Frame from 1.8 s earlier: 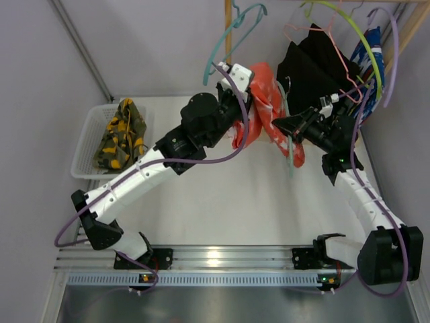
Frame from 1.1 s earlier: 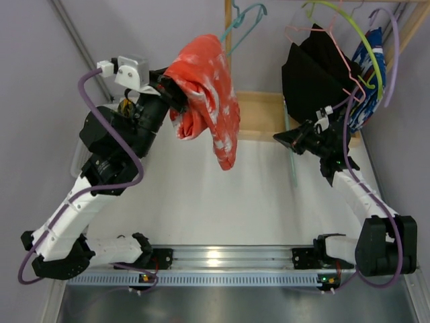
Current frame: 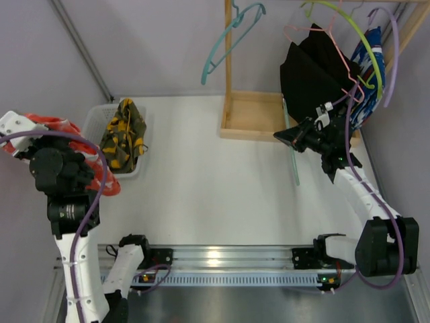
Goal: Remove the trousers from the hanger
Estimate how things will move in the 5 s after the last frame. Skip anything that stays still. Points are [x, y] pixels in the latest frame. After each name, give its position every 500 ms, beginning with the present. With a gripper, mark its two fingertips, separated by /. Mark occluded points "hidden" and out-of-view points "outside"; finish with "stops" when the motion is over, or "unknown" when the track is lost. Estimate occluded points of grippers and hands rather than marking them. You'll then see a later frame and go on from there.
red and white trousers: [67, 151] [84, 135] [106, 133] [111, 133] stops
pale green hanger: [291, 141] [292, 139] [295, 129] [298, 122] [300, 118] [294, 92] [285, 59] [275, 49] [261, 47] [248, 46] [247, 44]
robot's left gripper: [31, 124]/[33, 123] [69, 110]/[71, 109] [96, 114]/[100, 113] [104, 125]/[124, 122] [99, 113]/[126, 110] [104, 109]/[133, 109] [101, 109]/[131, 108] stops
robot's right gripper: [276, 134]/[276, 134] [277, 132]/[277, 132] [280, 124]/[280, 125] [281, 121]/[282, 121] [283, 119]/[283, 119] [279, 85]/[279, 85] [270, 38]/[271, 38] [260, 38]/[260, 38] [245, 36]/[246, 36] [232, 35]/[232, 35] [230, 44]/[235, 57]

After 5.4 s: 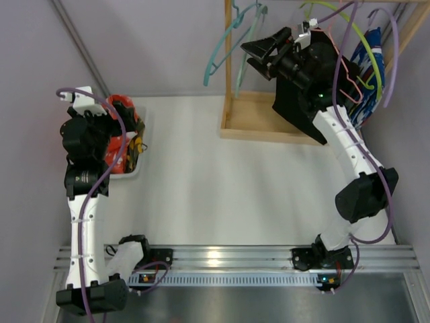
black trousers: [306, 91] [306, 91] [306, 91] [306, 91] [301, 87] [297, 85] [291, 82] [288, 73] [288, 78] [293, 107] [288, 130]
pink wire hanger: [325, 55] [325, 55] [325, 55] [325, 55] [321, 53] [317, 51] [312, 49] [312, 42] [315, 49] [321, 74] [321, 90]
robot's left gripper: [103, 111]/[131, 108] [112, 109]/[139, 109] [157, 109]/[181, 117] [169, 111]/[193, 123] [169, 110]/[193, 122] [169, 110]/[192, 122] [169, 110]/[192, 122] [168, 110]/[192, 122] [168, 109]/[192, 121] [184, 123]/[203, 144] [244, 149]/[257, 175]
robot's right gripper: [244, 44]/[249, 59] [263, 63]/[275, 71] [313, 60]/[331, 61] [329, 48]/[345, 52] [314, 41]/[329, 44] [304, 34]/[315, 35] [308, 29]/[308, 29] [314, 18]/[314, 18] [318, 19]/[318, 19] [320, 49]/[320, 49] [319, 71]/[319, 72]

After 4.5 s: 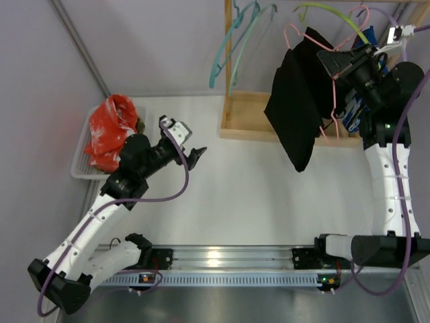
black trousers: [293, 109] [288, 131] [294, 132] [293, 130] [291, 128] [287, 132] [278, 137] [281, 135] [272, 121] [233, 119] [160, 112]
pink wire hanger: [321, 75] [321, 91] [320, 95] [320, 93] [319, 92] [312, 100] [301, 114] [298, 124] [296, 132] [291, 140] [291, 140]
robot's left gripper: [187, 125]/[205, 147] [247, 151]/[261, 177] [281, 148]/[301, 171] [280, 142]/[298, 160] [267, 140]/[285, 157] [274, 137]/[278, 141] [276, 119]/[277, 119] [277, 85]/[277, 85] [270, 73]/[270, 73] [219, 65]/[219, 65] [131, 61]/[131, 61]
robot's right gripper: [320, 52]/[320, 52] [320, 72]/[320, 72] [322, 74]/[322, 74] [324, 72]/[324, 72] [322, 72]/[322, 72] [319, 72]/[319, 72] [302, 94]/[302, 94] [296, 105]/[297, 105] [294, 116]/[294, 117] [291, 127]/[291, 127] [290, 127]/[290, 127]

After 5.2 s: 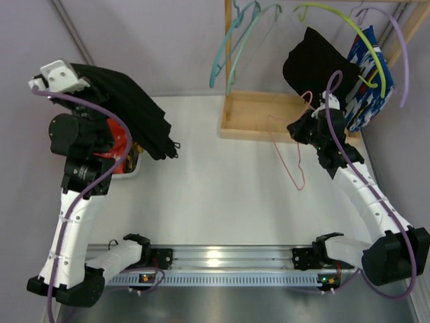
black trousers: [126, 109] [66, 131] [79, 131] [101, 132] stops
pink wire hanger: [291, 140] [289, 139] [291, 136] [295, 124] [296, 101] [299, 74] [299, 56] [296, 50] [294, 47] [286, 45] [271, 45]
robot's left gripper: [79, 67]/[79, 67] [25, 84]/[25, 84] [47, 94]/[47, 94] [103, 124]/[104, 124] [94, 125]/[120, 122] [99, 109]/[128, 108] [105, 105]/[135, 106] [107, 107]/[138, 109] [109, 108]/[140, 110] stops
robot's right gripper: [289, 126]/[289, 126] [287, 126]/[287, 126] [286, 123]/[287, 123] [291, 103]/[291, 103] [294, 81]/[294, 81] [298, 49]/[298, 49] [299, 36]/[299, 36] [298, 28]/[298, 28] [295, 25]/[295, 25] [283, 25]/[283, 25] [269, 24]/[269, 24]

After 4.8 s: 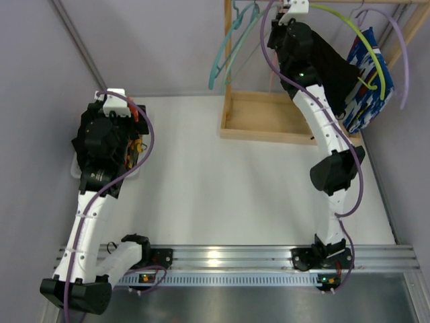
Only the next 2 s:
pale green hanger: [249, 46] [244, 47] [237, 48] [249, 49] [254, 51]
pink wire hanger: [275, 44] [261, 46] [251, 48] [257, 50] [260, 48]
robot's left gripper: [112, 109]/[142, 111] [112, 109]/[142, 111] [118, 108]/[148, 113] [137, 108]/[164, 114] [154, 106]/[178, 111]
robot's right gripper: [273, 24]/[273, 24] [258, 24]/[258, 24] [243, 39]/[250, 39] [259, 35]/[279, 34] [269, 70]/[293, 67]

